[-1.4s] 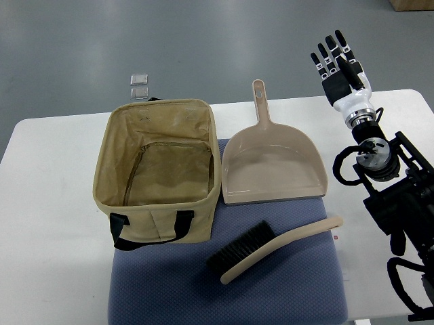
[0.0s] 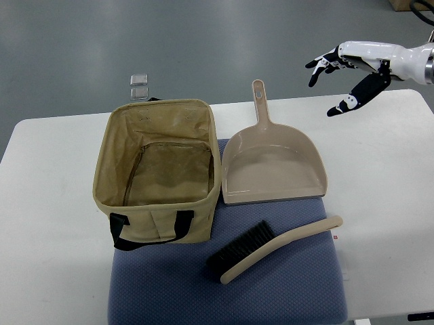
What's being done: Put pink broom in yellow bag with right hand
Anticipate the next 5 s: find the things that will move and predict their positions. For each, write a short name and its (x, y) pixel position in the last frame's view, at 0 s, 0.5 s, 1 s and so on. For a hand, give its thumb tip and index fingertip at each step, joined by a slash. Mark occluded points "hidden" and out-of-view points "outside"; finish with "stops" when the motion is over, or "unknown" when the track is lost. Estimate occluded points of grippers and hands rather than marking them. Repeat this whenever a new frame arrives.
pink hand broom with black bristles: (267, 248) (267, 248) (267, 248) (267, 248) (267, 248) (267, 248) (267, 249) (266, 248) (276, 226) (292, 159) (272, 129)
white and black five-fingered robot hand: (328, 114)/(311, 85) (329, 167)/(309, 141) (329, 209)/(307, 186) (324, 228)/(305, 205) (319, 235)/(301, 213) (313, 240)/(297, 220) (308, 240)/(295, 227) (304, 238)/(293, 229) (314, 216)/(302, 207) (337, 148)/(324, 139) (319, 114)/(305, 106)

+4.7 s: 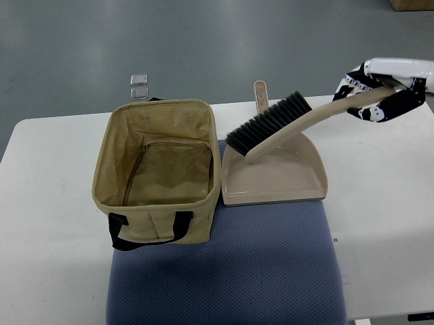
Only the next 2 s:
pink hand broom with black bristles: (299, 123) (253, 134) (207, 146) (171, 155) (174, 158)
white and black five-fingered robot hand: (349, 111)/(334, 102) (298, 117)/(284, 108) (247, 122)/(234, 115) (209, 119)/(194, 109) (218, 78)/(195, 52)

